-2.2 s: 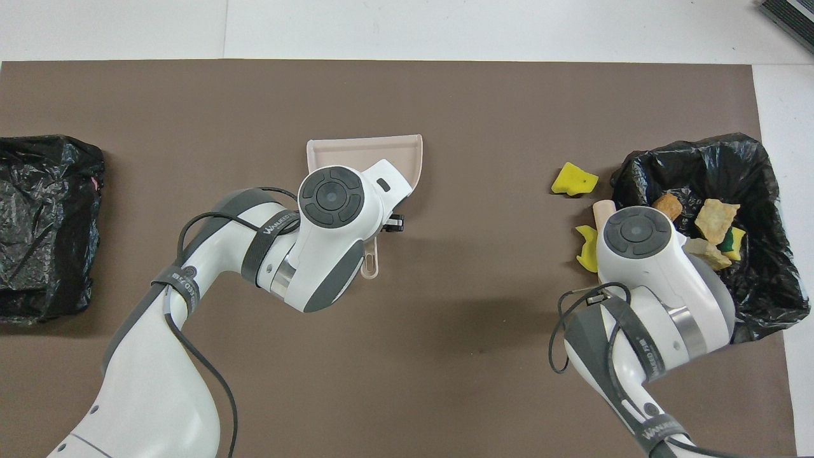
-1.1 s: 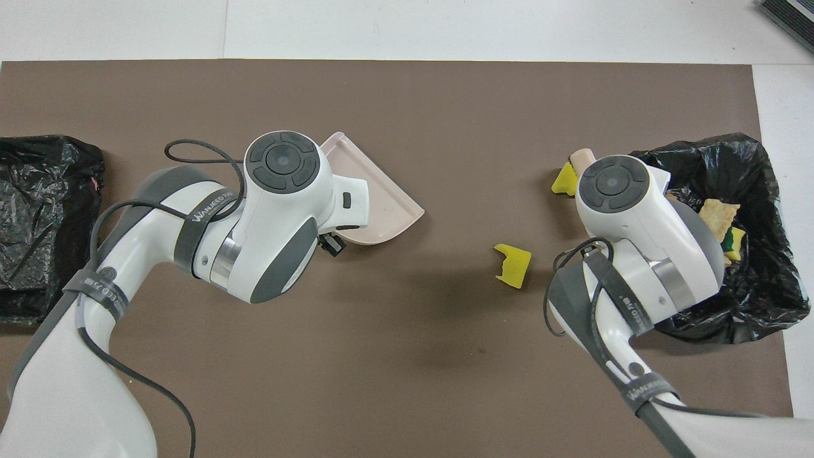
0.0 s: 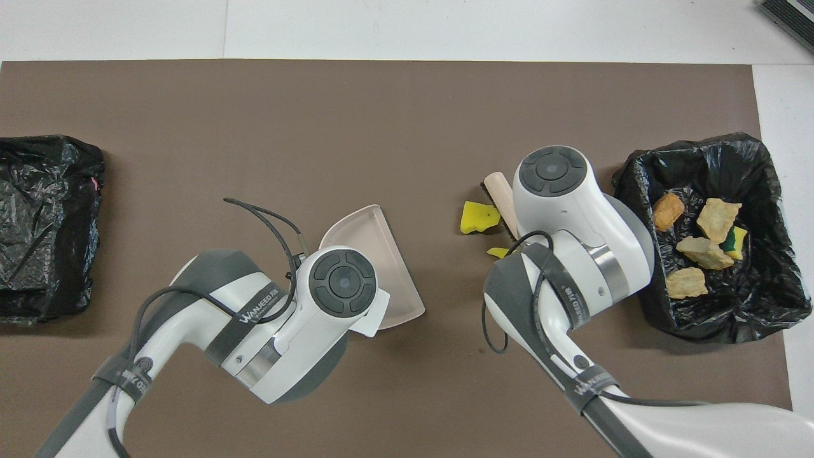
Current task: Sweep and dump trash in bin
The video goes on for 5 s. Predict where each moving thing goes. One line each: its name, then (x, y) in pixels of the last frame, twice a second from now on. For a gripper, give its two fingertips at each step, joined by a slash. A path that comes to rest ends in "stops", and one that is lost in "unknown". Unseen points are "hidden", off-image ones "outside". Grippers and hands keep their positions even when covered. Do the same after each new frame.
beige dustpan: (357, 275) (360, 275) (360, 275) (360, 275) (359, 275) (359, 278) (362, 285) (362, 288) (356, 283) (318, 260) (198, 235)
beige hand brush: (528, 239) (561, 235) (522, 253) (447, 283) (451, 305) (505, 323) (504, 330) (451, 323) (434, 318) (465, 327) (435, 357)
yellow wedge-shaped sponge scrap: (480, 218) (514, 200) (477, 212) (403, 240) (370, 254) (371, 257) (372, 264) (363, 265) (350, 258) (314, 234) (196, 207)
yellow notched sponge scrap: (507, 267) (507, 267) (496, 275) hidden (483, 291) (480, 293) (463, 294) (415, 293) (376, 288) (343, 271) (226, 250)
robot's left gripper: (312, 303)/(306, 286) (313, 301)/(308, 285) (314, 301)/(308, 285) (312, 300)/(307, 284) (312, 300)/(307, 283) (311, 300)/(306, 284) (311, 311)/(307, 295) (311, 311)/(306, 295) (308, 306)/(305, 289) (271, 274)/(269, 257) (136, 250)/(134, 231)
robot's right gripper: (554, 266)/(542, 273) (582, 264)/(569, 269) (541, 282)/(528, 287) (456, 323)/(444, 327) (455, 334)/(442, 337) (531, 358)/(517, 358) (516, 368)/(503, 368) (456, 357)/(443, 358) (435, 353)/(422, 355) (500, 362)/(485, 366) (449, 398)/(434, 401)

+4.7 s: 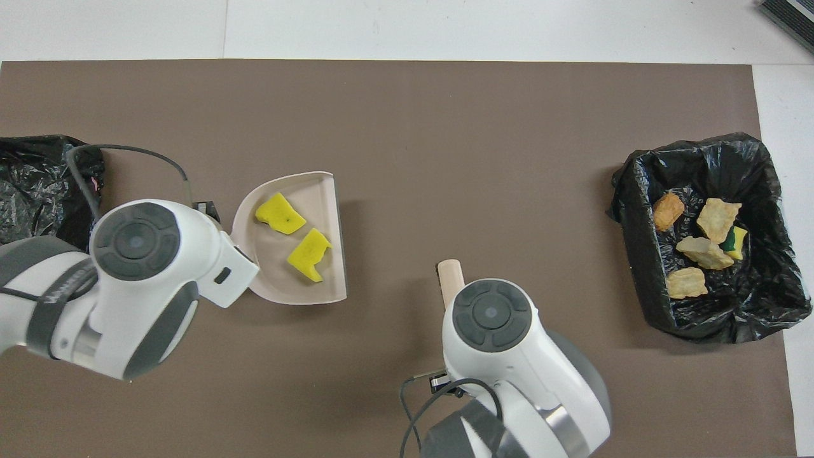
beige dustpan: (282, 240) (119, 230) (15, 218) hidden hidden hidden hidden hidden (76, 205) (204, 202) (314, 199)
beige hand brush: (464, 338) (407, 374) (379, 381) stops
yellow wedge-shaped sponge scrap: (280, 214) (116, 202) hidden hidden hidden hidden hidden hidden hidden hidden hidden
yellow notched sponge scrap: (309, 254) (146, 247) hidden hidden hidden hidden hidden hidden hidden hidden hidden
robot's left gripper: (219, 256)/(217, 238) (38, 251)/(35, 232) outside outside outside outside outside outside outside (165, 238)/(151, 225) (298, 243)/(280, 239)
robot's right gripper: (485, 380)/(470, 384) (422, 414)/(408, 416) (391, 419)/(373, 420) (433, 385)/(378, 390) (539, 308)/(478, 324) (664, 226)/(604, 248) (730, 200)/(664, 220) (767, 197)/(699, 212) (755, 207)/(686, 215) (757, 219)/(689, 226) (756, 218)/(688, 225)

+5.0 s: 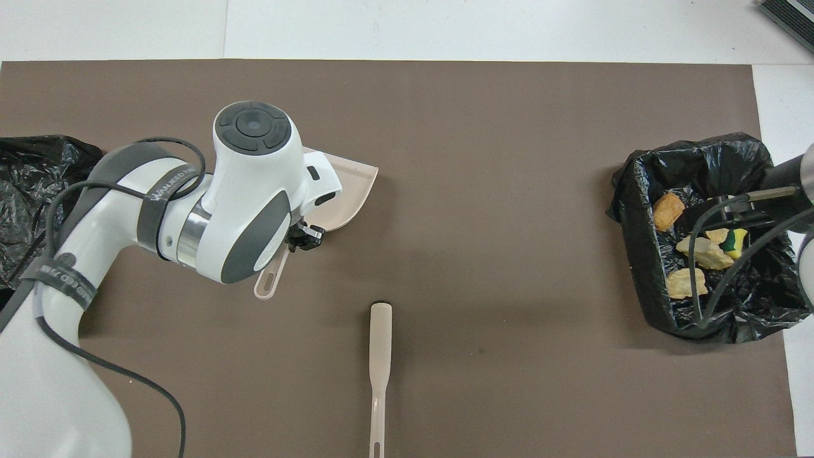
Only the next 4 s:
beige dustpan: (312, 200) (346, 186) (382, 192) stops
robot's left gripper: (293, 244)/(276, 239) (345, 227)/(327, 225) (382, 232)/(366, 230) (388, 226)/(356, 222) (331, 218)/(276, 217) (208, 236)/(141, 235) (70, 248)/outside (35, 230)/outside (33, 226)/outside

